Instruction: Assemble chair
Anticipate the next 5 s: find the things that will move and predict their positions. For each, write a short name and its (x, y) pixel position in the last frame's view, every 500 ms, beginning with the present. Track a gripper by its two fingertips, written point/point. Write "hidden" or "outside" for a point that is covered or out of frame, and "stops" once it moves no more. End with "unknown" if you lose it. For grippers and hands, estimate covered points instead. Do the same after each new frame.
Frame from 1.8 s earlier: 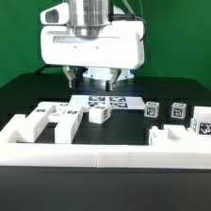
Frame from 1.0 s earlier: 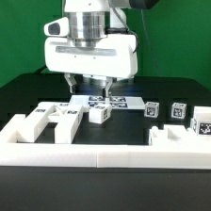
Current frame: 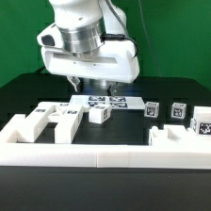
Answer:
gripper: (83, 91)/(109, 95) (85, 90)/(111, 94) (82, 95)/(109, 98) (83, 94)/(110, 98) (79, 96)/(105, 100) (81, 101)/(108, 105) (85, 107)/(112, 112) (86, 107)/(112, 112) (88, 107)/(115, 111) (88, 108)/(115, 112) (88, 109)/(112, 113)

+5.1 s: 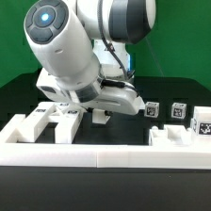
white chair leg: (101, 114) (101, 114) (105, 92) (105, 79) (110, 68) (114, 72) (124, 76) (135, 79) (143, 82) (149, 85) (159, 89)
gripper: (92, 110)/(109, 113) (92, 111)/(104, 113) (95, 88)/(107, 89) (95, 75)/(108, 76) (101, 61)/(116, 61) (103, 63)/(119, 63) (116, 59)/(133, 58) (129, 63)/(148, 62) (131, 65)/(149, 64) (141, 64)/(160, 63) (150, 69)/(169, 68)

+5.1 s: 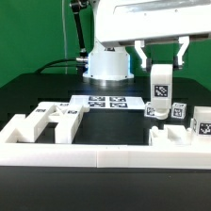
white chair leg: (161, 90) (166, 93) (164, 103) (164, 108) (165, 113) (166, 118) (165, 120) stops
gripper: (154, 70)/(173, 69) (157, 72)/(176, 71) (157, 84)/(175, 84) (155, 91)/(173, 91) (157, 93)/(175, 93) (159, 99)/(177, 99) (158, 103)/(176, 103) (152, 104)/(182, 105) (147, 102)/(186, 103) (142, 89)/(182, 90) (137, 95)/(177, 96)

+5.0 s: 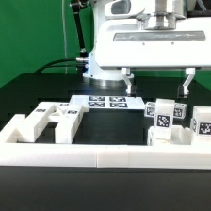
gripper: (137, 95)/(177, 96) (141, 99)/(181, 99) (142, 103)/(182, 104) (147, 104)/(173, 104) (151, 104)/(168, 105) (157, 103)/(171, 106) (162, 103)/(171, 107) (159, 102)/(175, 108) (155, 102)/(187, 108) (154, 104)/(192, 108) (151, 104)/(191, 107)

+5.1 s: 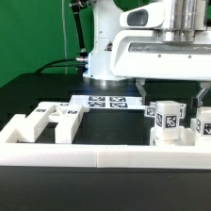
gripper: (150, 104)/(191, 107) (147, 105)/(186, 106) (153, 105)/(179, 106) (157, 105)/(175, 106) (160, 105)/(176, 108) (160, 105)/(174, 108) (160, 105)/(169, 108) (162, 105)/(167, 109) (165, 104)/(186, 111) (161, 105)/(190, 110) (153, 105)/(191, 110)

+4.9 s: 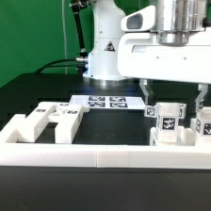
gripper: (156, 105)/(193, 110) (152, 106)/(191, 109) (153, 107)/(193, 108) (150, 107)/(189, 108) (161, 108)/(178, 108) (160, 107)/(176, 109) (161, 107)/(174, 110) (162, 107)/(173, 110) (168, 107)/(170, 110) (168, 107)/(169, 111) (161, 105)/(179, 111)

